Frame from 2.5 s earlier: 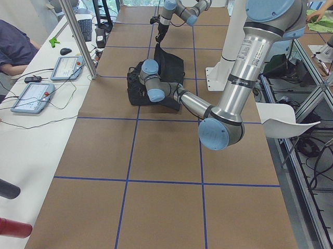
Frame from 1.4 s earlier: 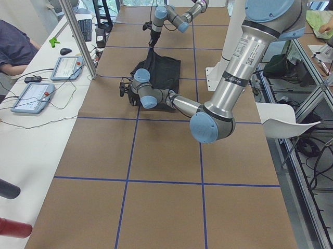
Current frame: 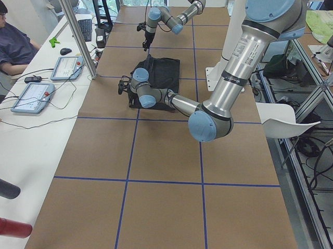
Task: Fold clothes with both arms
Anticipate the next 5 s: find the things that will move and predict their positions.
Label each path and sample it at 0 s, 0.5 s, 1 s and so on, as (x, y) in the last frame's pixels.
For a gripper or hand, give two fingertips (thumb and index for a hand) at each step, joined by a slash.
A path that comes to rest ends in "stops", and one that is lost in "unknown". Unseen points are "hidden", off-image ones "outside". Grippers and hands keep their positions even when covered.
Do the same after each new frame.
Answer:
black garment: (156, 85) (156, 85) (156, 85) (156, 85) (156, 85) (156, 85) (156, 85) (155, 85) (152, 85) (149, 85) (141, 88)
background person's hand: outside outside outside outside (316, 26)/(310, 24) (321, 32)/(315, 30) (324, 33)/(318, 30) (326, 33)/(321, 31) outside outside outside
robot's left gripper: (131, 104)/(131, 100) (135, 104)/(137, 93) (151, 104)/(154, 92) (173, 109)/(174, 96) (176, 110)/(177, 98) (176, 110)/(177, 100) (176, 108)/(177, 103) (176, 108)/(177, 104) (174, 107)/(174, 107) (154, 107)/(154, 106) (118, 109)/(118, 108)
robot's right gripper: (146, 50)/(148, 48) (144, 48)/(149, 43) (150, 44)/(154, 39) (153, 42)/(155, 37) stops

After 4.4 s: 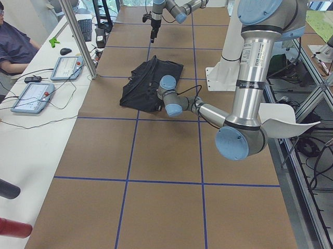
black garment: (150, 85) (142, 88) (134, 91) (128, 93) stops
robot's left gripper: (158, 107)/(158, 107) (122, 108)/(122, 108) (102, 112)/(102, 112) (92, 112)/(96, 109) (94, 112)/(104, 103) (101, 114)/(110, 105) (102, 116)/(111, 106) stops
robot's right gripper: (153, 42)/(156, 37) (153, 42)/(156, 37) (153, 42)/(156, 37) (153, 42)/(155, 37) (152, 45)/(154, 40) (149, 58)/(151, 52) (154, 71)/(154, 63) (161, 76)/(158, 69) (158, 76)/(157, 71) (156, 78)/(155, 74) (156, 77)/(155, 76)

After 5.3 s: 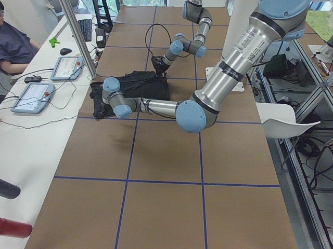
robot's left gripper: (103, 118)/(111, 108) (103, 118)/(111, 108) (103, 118)/(111, 108) (103, 118)/(111, 108) (103, 118)/(111, 108) (103, 118)/(111, 108) (103, 117)/(111, 107) (103, 117)/(111, 107) (106, 114)/(114, 104) (123, 104)/(127, 93) (150, 97)/(151, 85)
robot's right gripper: (155, 77)/(155, 76) (156, 77)/(155, 76) (156, 77)/(155, 76) (157, 78)/(156, 75) (156, 78)/(156, 76) (154, 75)/(154, 75) (154, 69)/(154, 69) (158, 68)/(158, 67) (155, 66)/(154, 61) (148, 57)/(148, 50) (145, 54)/(146, 47)

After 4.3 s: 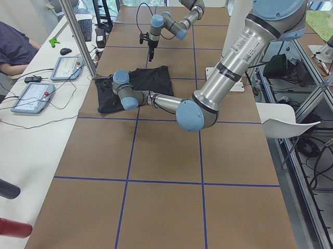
black garment: (133, 89) (133, 89) (133, 89) (133, 89) (133, 89) (133, 89) (133, 89) (134, 90) (137, 91) (140, 92) (141, 92)
robot's left gripper: (114, 108)/(120, 97) (139, 99)/(141, 88) (162, 95)/(161, 83) (169, 97)/(166, 85) (172, 98)/(168, 87) (171, 96)/(169, 89) (171, 95)/(169, 90) (172, 92)/(172, 92) (179, 92)/(179, 92) stops
robot's right gripper: (150, 61)/(150, 53) (145, 54)/(146, 48) (144, 53)/(146, 46) (144, 53)/(146, 46) (144, 53)/(146, 46) (144, 53)/(146, 46) (144, 53)/(146, 46) (146, 54)/(148, 48) (158, 60)/(160, 55) (166, 70)/(170, 65) (163, 70)/(167, 66)

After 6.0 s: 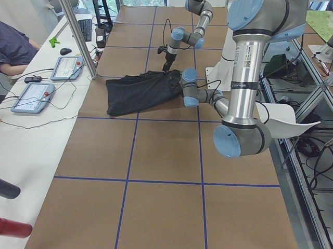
black garment: (141, 92) (141, 92) (141, 92) (141, 92) (143, 91) (149, 89) (158, 85) (166, 80) (165, 80) (160, 81) (158, 81)
robot's left gripper: (181, 92)/(181, 92) (181, 92)/(181, 92) (181, 92)/(181, 92) (181, 92)/(181, 92) (181, 92)/(181, 91) (186, 87)/(186, 86) (195, 78)/(195, 77) (193, 77)/(193, 77) (181, 78)/(181, 77) (173, 73)/(173, 73) (163, 78)/(163, 78)
robot's right gripper: (164, 74)/(168, 70) (165, 75)/(168, 71) (165, 75)/(168, 72) (166, 75)/(167, 73) (166, 73)/(167, 73) (177, 66)/(177, 66) (193, 56)/(193, 56) (187, 52)/(187, 52) (176, 52)/(176, 52) (167, 54)/(168, 54) (160, 54)/(161, 54)

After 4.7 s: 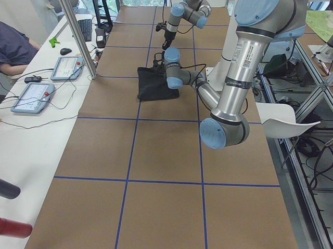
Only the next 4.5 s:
robot's left gripper: (169, 75)/(169, 74) (159, 80)/(159, 80) (154, 85)/(154, 85) (150, 90)/(150, 89) (145, 93)/(145, 86) (141, 94)/(142, 83) stops
robot's right gripper: (165, 53)/(165, 53) (157, 56)/(157, 56) (150, 61)/(150, 61) (147, 62)/(148, 62) (141, 63)/(144, 60) (144, 62)/(149, 57) (163, 72)/(165, 68) (164, 75)/(164, 75) (153, 76)/(153, 76) (133, 72)/(133, 72)

